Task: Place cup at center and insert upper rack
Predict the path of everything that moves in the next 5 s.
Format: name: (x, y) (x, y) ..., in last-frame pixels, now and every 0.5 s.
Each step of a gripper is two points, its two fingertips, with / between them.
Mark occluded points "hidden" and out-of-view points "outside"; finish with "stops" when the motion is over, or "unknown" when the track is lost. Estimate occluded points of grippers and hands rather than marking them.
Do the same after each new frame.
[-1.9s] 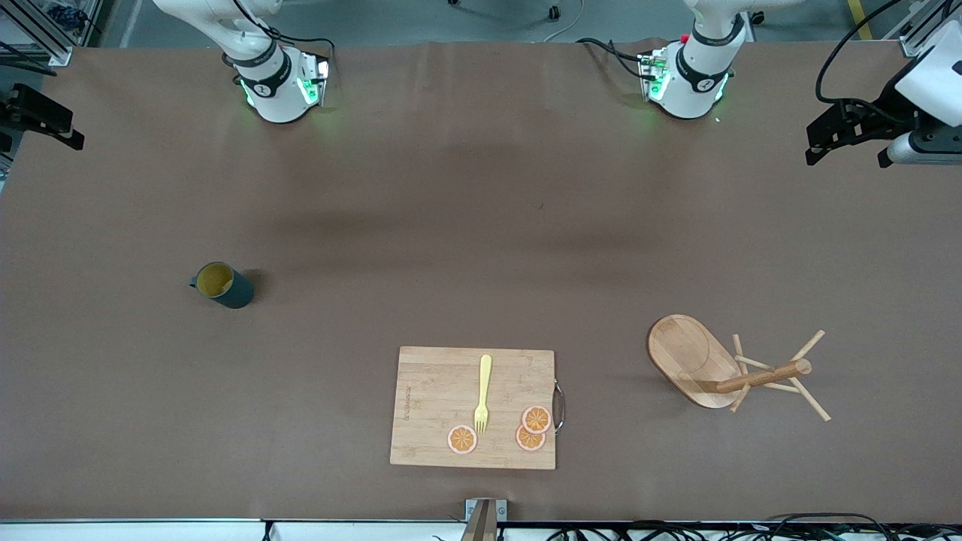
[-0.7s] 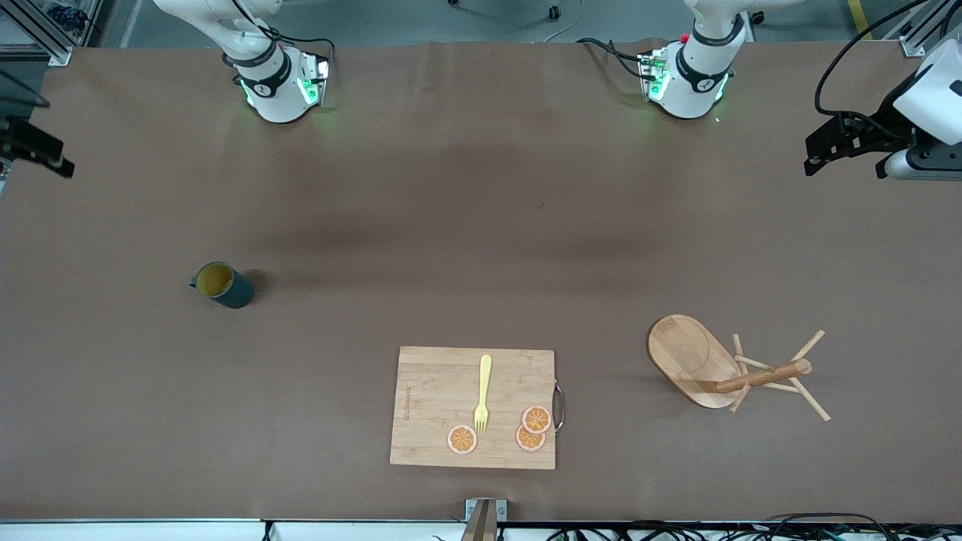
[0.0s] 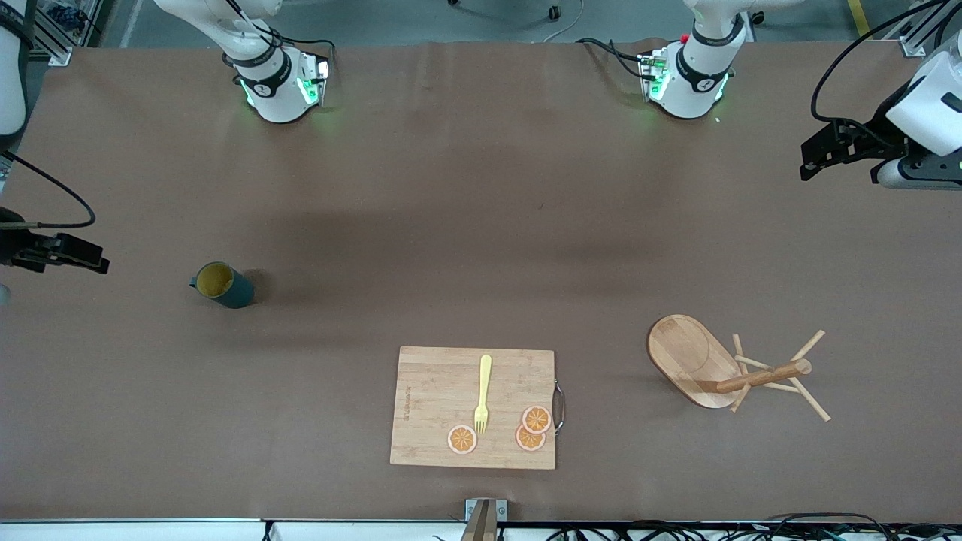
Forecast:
dark teal mug: (224, 284) (224, 284) (224, 284) (224, 284) (224, 284) (231, 283) (297, 267) (371, 249) (446, 231) (487, 219) (499, 219)
robot's left gripper: (805, 176)/(870, 178) (803, 179)/(867, 181) (803, 179)/(868, 181) (803, 179)/(868, 181) (804, 179)/(868, 181) (804, 179)/(868, 181) (802, 180)/(866, 182) (797, 186)/(860, 189) (793, 195)/(855, 197) (796, 202)/(857, 204) (799, 204)/(859, 204)
robot's right gripper: (44, 266)/(103, 267) (115, 285)/(162, 274) (155, 296)/(195, 275) (176, 302)/(214, 280) (188, 306)/(218, 287) (207, 297)/(214, 293) (244, 284)/(246, 284) (344, 261)/(345, 260) (426, 232)/(428, 232) (481, 217)/(483, 217) (484, 221)/(487, 220)

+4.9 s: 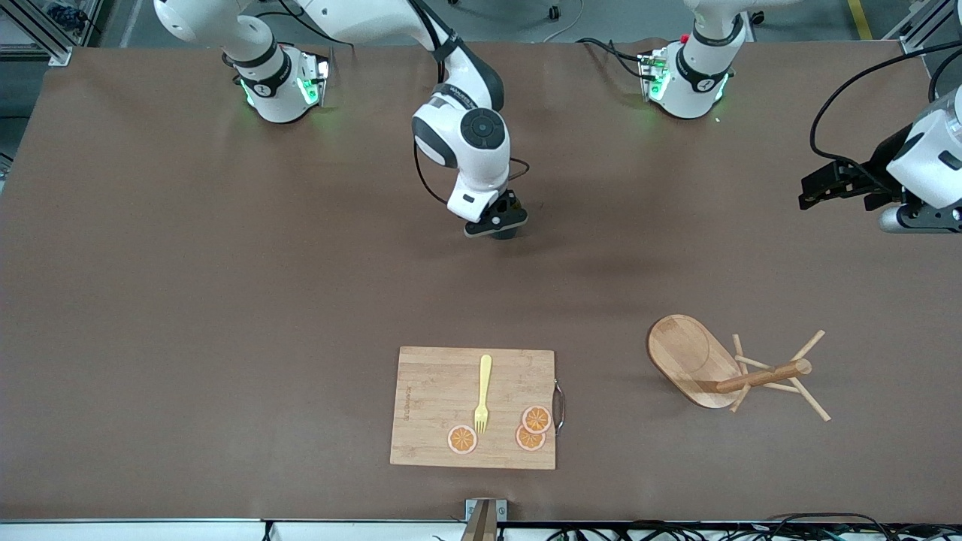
robot's left gripper: (803, 204)/(864, 205) (745, 194)/(801, 187) (651, 169)/(704, 150) (569, 160)/(613, 133) (490, 166)/(527, 137) (436, 169)/(469, 146) (448, 189)/(477, 168) (459, 209)/(487, 189) (471, 215)/(495, 198) (475, 221)/(496, 205) (476, 222)/(494, 208)
robot's right gripper: (485, 220)/(487, 219) (474, 229)/(500, 223) (437, 241)/(480, 232) (315, 283)/(360, 264) (148, 308)/(197, 281) (81, 287)/(137, 272) (39, 267)/(100, 255) (24, 259)/(85, 250) (23, 222)/(85, 220) (37, 216)/(99, 212) (20, 175)/(84, 171)

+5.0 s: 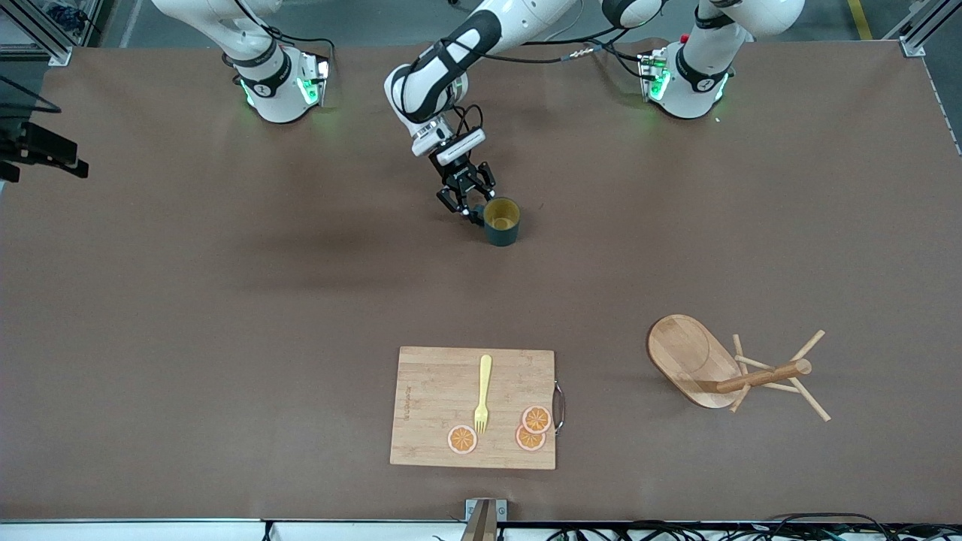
dark teal mug: (499, 219) (501, 222) (504, 222) (507, 221) (510, 220) (516, 224) (548, 244) (603, 273) (663, 301) (693, 316) (718, 328)
robot's left gripper: (476, 222)/(495, 208) (478, 222)/(492, 212) (482, 223)/(492, 215) (486, 224)/(491, 219) (487, 225)/(492, 220) (480, 226)/(484, 219) (510, 243)/(513, 234) (582, 274)/(585, 263) (667, 310)/(668, 298) (705, 324)/(705, 312) (733, 336)/(732, 325)
robot's right gripper: (20, 177)/(84, 173) (13, 154)/(78, 150) (10, 157)/(75, 154) (9, 158)/(74, 154) (6, 158)/(71, 155) outside/(62, 155) outside/(50, 153) outside/(50, 155) outside/(56, 154) (20, 156)/(84, 147) (18, 147)/(84, 138)

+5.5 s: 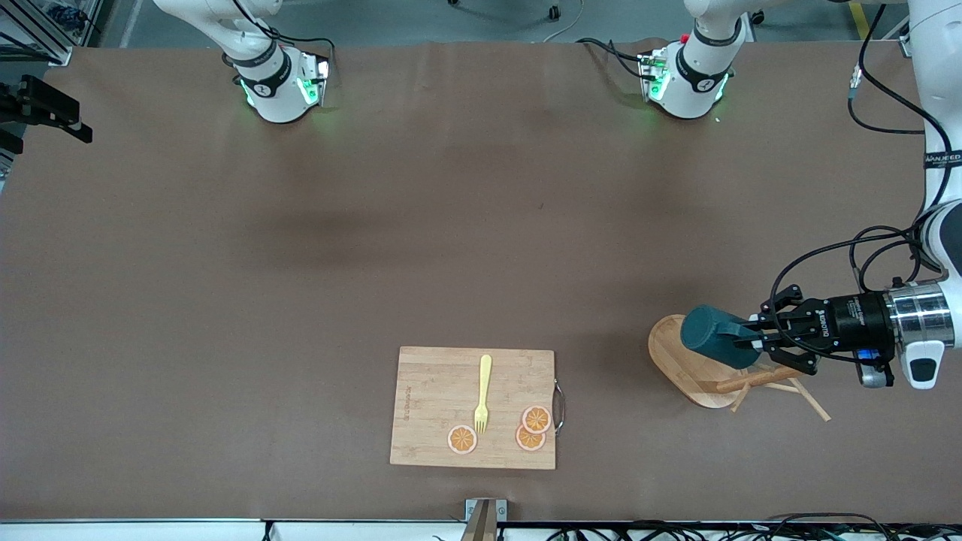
dark teal mug: (720, 335) (729, 342) (735, 355) (737, 368) stops
robot's left gripper: (736, 342)/(734, 331) (744, 346)/(742, 336) (757, 351)/(755, 342) (761, 363)/(755, 331) (714, 314)/(734, 278) (677, 273)/(728, 253) (739, 227)/(802, 212) (806, 188)/(869, 178) (807, 180)/(870, 173) (807, 176)/(871, 173) (795, 175)/(860, 175)

